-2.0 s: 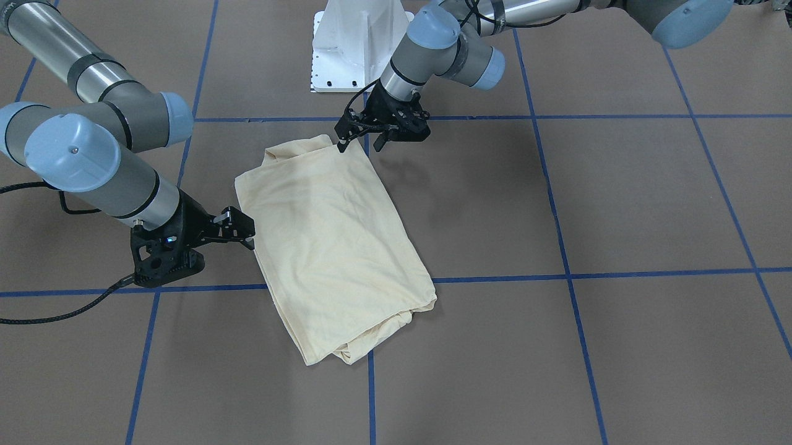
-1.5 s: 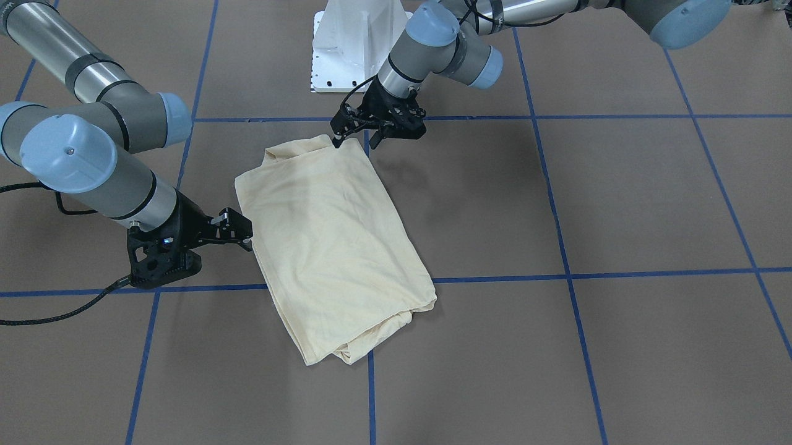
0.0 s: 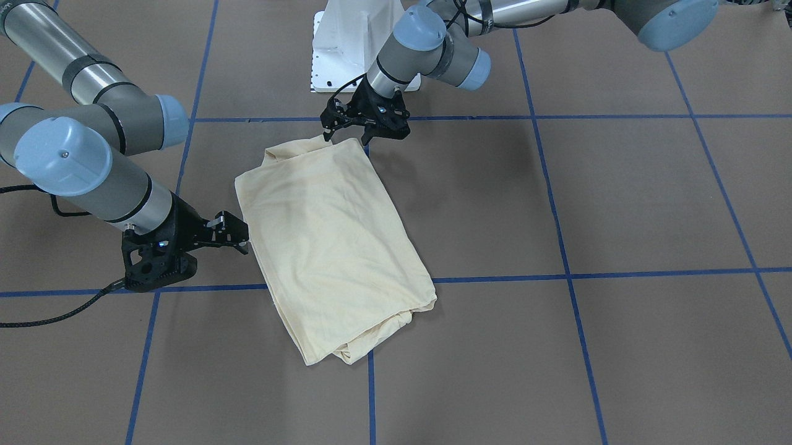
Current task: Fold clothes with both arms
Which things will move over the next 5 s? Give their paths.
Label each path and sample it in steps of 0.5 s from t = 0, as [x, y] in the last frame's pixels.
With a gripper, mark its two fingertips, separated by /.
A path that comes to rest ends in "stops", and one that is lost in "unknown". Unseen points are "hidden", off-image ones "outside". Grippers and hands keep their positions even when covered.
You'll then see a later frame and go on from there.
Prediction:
robot's left gripper: [361, 143]/[326, 139] [358, 145]/[323, 142] [354, 143]/[322, 140] [349, 143]/[324, 141] [336, 144]/[336, 143] [338, 141]/[337, 141] [352, 134]/[325, 132] [364, 142]/[337, 143] [391, 177]/[367, 182] [389, 193]/[366, 198] [388, 196]/[368, 201]

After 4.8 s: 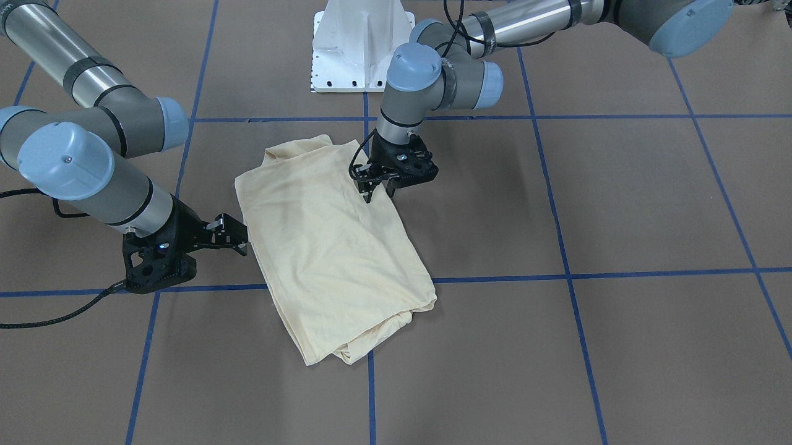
cream folded garment: [332, 247] [332, 247] [332, 248] [340, 257] [348, 265] [353, 271] stops
robot's left gripper: [388, 195]/[366, 200] [387, 196]/[369, 201] [379, 198]/[379, 198] [391, 211]/[391, 211] [415, 234]/[414, 234] [443, 234]/[423, 239] [444, 197]/[406, 199] [425, 175]/[392, 175] [418, 177]/[388, 181] [414, 175]/[386, 179] [420, 175]/[392, 181]

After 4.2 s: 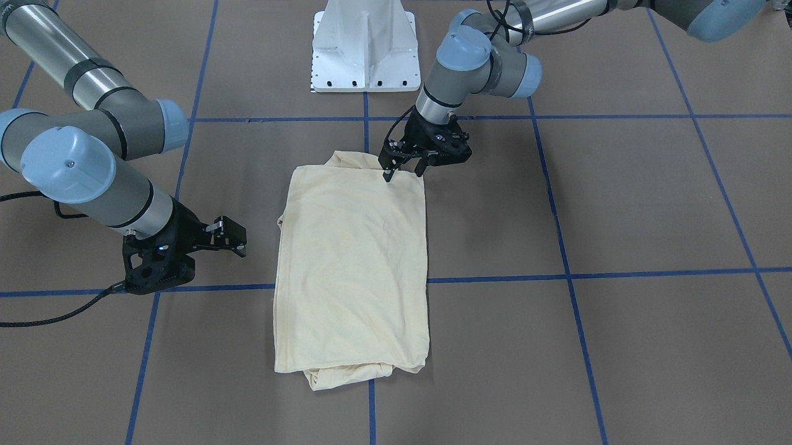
robot's left gripper: [415, 175]/[386, 179] [417, 175]/[390, 180] [418, 173]/[390, 181] [422, 172]/[395, 181] [423, 173]/[397, 182] [423, 174]/[397, 183] [421, 173]/[398, 181] [416, 173]/[400, 179] [402, 172]/[402, 173] stops
robot's right gripper: [243, 253]/[197, 266] [243, 253]/[196, 266] [242, 254]/[196, 267] [241, 255]/[195, 267] [240, 255]/[194, 267] [239, 255]/[193, 267] [239, 255]/[193, 267] [238, 255]/[192, 268] [238, 256]/[192, 268] [239, 252]/[193, 263] [281, 220]/[239, 217]

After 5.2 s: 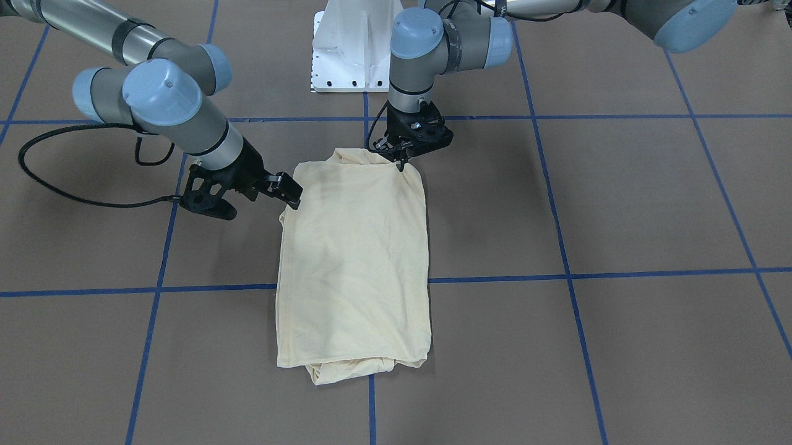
cream folded garment: [355, 267] [355, 267] [355, 267] [355, 267] [355, 267] [355, 267] [355, 267] [355, 266] [353, 264] [351, 261] [351, 248]
robot's right gripper: [296, 206]/[257, 199] [318, 193]/[287, 174] [330, 174]/[300, 154] [327, 174]/[297, 154] [330, 178]/[299, 158] [334, 183]/[303, 163] [330, 182]/[299, 162] [330, 181]/[301, 162] [326, 177]/[309, 166] [319, 171]/[317, 170] [314, 163]/[311, 161]

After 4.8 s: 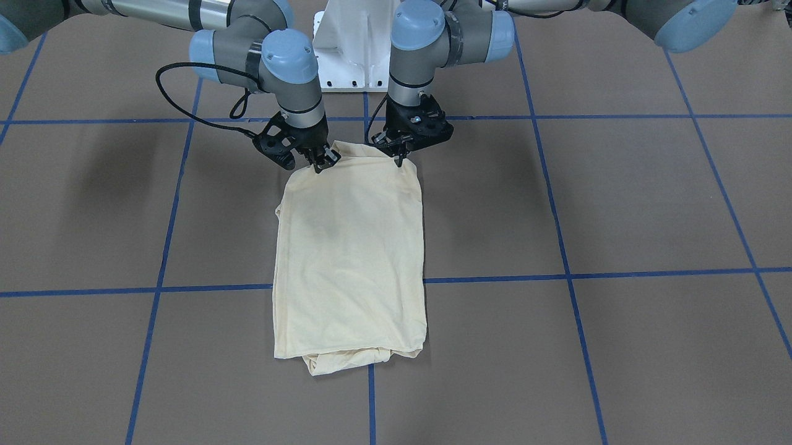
cream folded garment: [350, 260] [351, 234] [352, 212] [353, 221] [355, 229] [355, 249] [355, 259] stops
robot's left gripper: [399, 164]/[399, 164] [398, 139]/[398, 139] [396, 115]/[396, 115] [404, 130]/[403, 130] [415, 177]/[414, 178] [413, 222]/[413, 222] [408, 263]/[407, 264] [410, 287]/[409, 287] [410, 289]/[410, 289] [409, 286]/[402, 289] [453, 273]/[412, 286]
robot's right gripper: [319, 170]/[317, 168] [307, 150]/[305, 149] [312, 130]/[310, 129] [306, 142]/[303, 141] [310, 172]/[306, 171] [306, 210]/[302, 208] [307, 250]/[304, 248] [311, 275]/[307, 273] [304, 286]/[301, 284] [318, 287]/[307, 280] [336, 291]/[299, 272]

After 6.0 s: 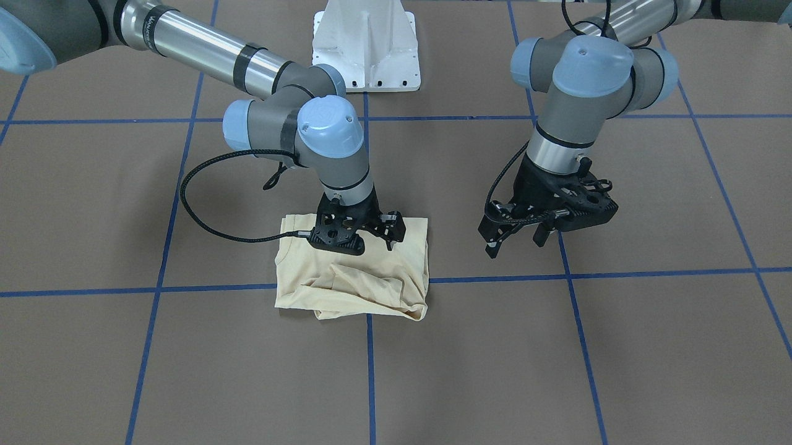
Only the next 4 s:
robot's left gripper: [535, 245]/[491, 255] [535, 243]/[491, 252] [534, 241]/[490, 250] [531, 233]/[488, 241] [531, 232]/[487, 240] [531, 232]/[488, 240] [530, 229]/[487, 237] stops
robot's right gripper: [390, 247]/[346, 240] [385, 266]/[341, 260] [380, 302]/[334, 296] [367, 335]/[317, 331] [380, 293]/[331, 290] [385, 276]/[339, 274] [388, 315]/[342, 315] [379, 346]/[329, 348] [389, 331]/[339, 333]

